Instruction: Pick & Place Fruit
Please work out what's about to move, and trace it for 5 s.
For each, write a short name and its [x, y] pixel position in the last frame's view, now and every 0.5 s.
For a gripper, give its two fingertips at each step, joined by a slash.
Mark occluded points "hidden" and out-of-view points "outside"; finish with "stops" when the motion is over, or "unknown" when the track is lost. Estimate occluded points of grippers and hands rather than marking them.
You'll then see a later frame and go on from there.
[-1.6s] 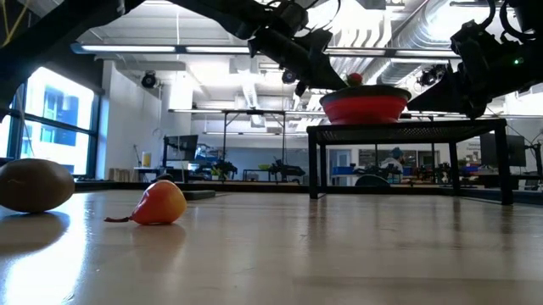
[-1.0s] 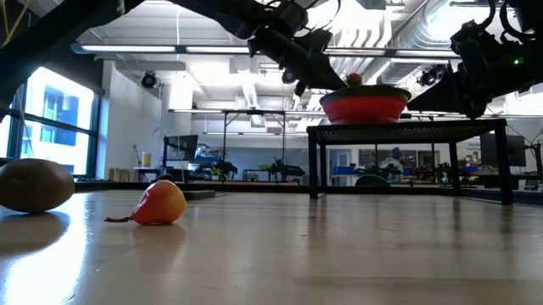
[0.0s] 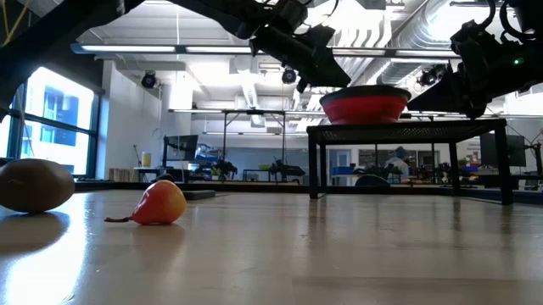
robot's left gripper: [345, 84]/[348, 80] [343, 67]/[346, 62] [343, 58]/[344, 55] [340, 50]/[340, 50] [344, 40]/[344, 40] [339, 50]/[339, 50] [286, 51]/[286, 51] [259, 47]/[259, 47] [245, 39]/[245, 39] stops

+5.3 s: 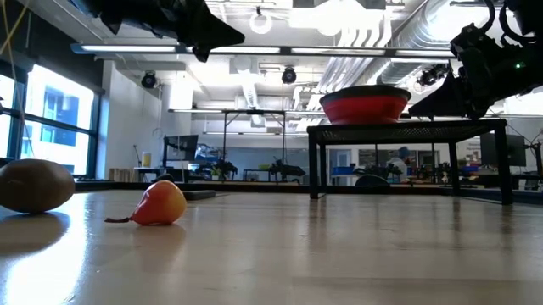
robot's left gripper: [244, 39]/[244, 39] [244, 39]/[244, 39] [244, 39]/[244, 39] [231, 58]/[231, 58] [217, 31]/[217, 31] [209, 34]/[207, 31] [197, 45]/[175, 12] [189, 41]/[163, 2] [188, 42]/outside [196, 31]/outside [170, 0]/outside

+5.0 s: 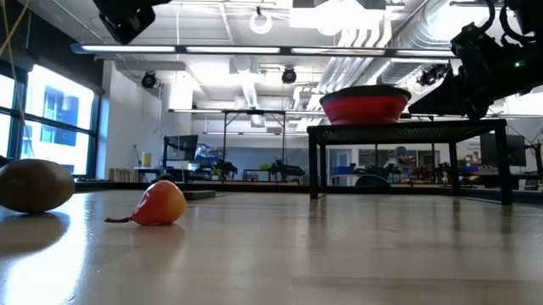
red-orange pear: [159, 204] [159, 204] [159, 204] [159, 204] [159, 204] [159, 204] [159, 204] [178, 183] [257, 83] [310, 25] [307, 37]
robot's left gripper: [170, 0]/outside [170, 95]/[149, 71] [174, 111]/[158, 94] [171, 129]/[158, 114] [171, 178]/[155, 173] [167, 207]/[149, 206] [163, 208]/[150, 207] [168, 202]/[159, 201] [259, 89]/[257, 75] [311, 35]/[315, 23] [307, 41]/[310, 31]

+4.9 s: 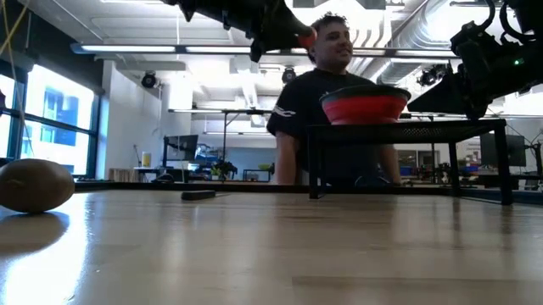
red-orange pear: [305, 37] [313, 37] [329, 41] [347, 54] [352, 71] hidden hidden hidden hidden hidden hidden
robot's left gripper: [306, 44]/[310, 34] [305, 37]/[308, 29] [334, 45]/[339, 38] [351, 60]/[356, 55] [353, 77]/[359, 72] [354, 80]/[364, 70] [343, 63]/[349, 55] [346, 61]/[347, 61] [376, 79]/[377, 79] [332, 84]/[332, 84] [214, 73]/[214, 73]

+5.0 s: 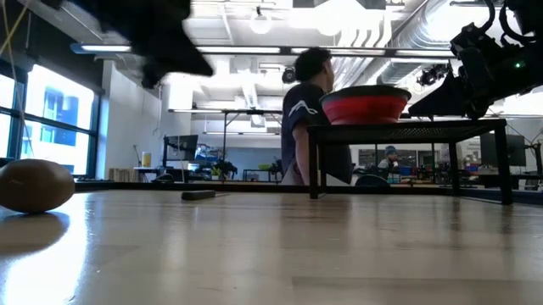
robot's left gripper: [214, 73]/[214, 73] [97, 95]/[97, 95] outside outside outside outside/[13, 113] outside/[5, 147] outside outside stops

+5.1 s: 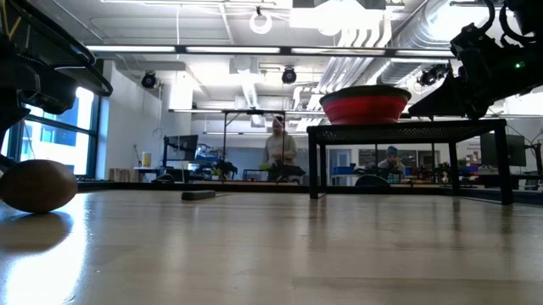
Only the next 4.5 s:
yellow lemon: hidden hidden hidden [4, 96] [76, 75] [196, 39] [243, 31] [272, 36] [310, 50] [343, 57]
robot's left gripper: outside outside outside outside [90, 61]/[92, 29] [204, 54]/[210, 30] [250, 48]/[256, 29] [274, 44]/[281, 29] [309, 55]/[319, 43] [341, 61]/[352, 51]

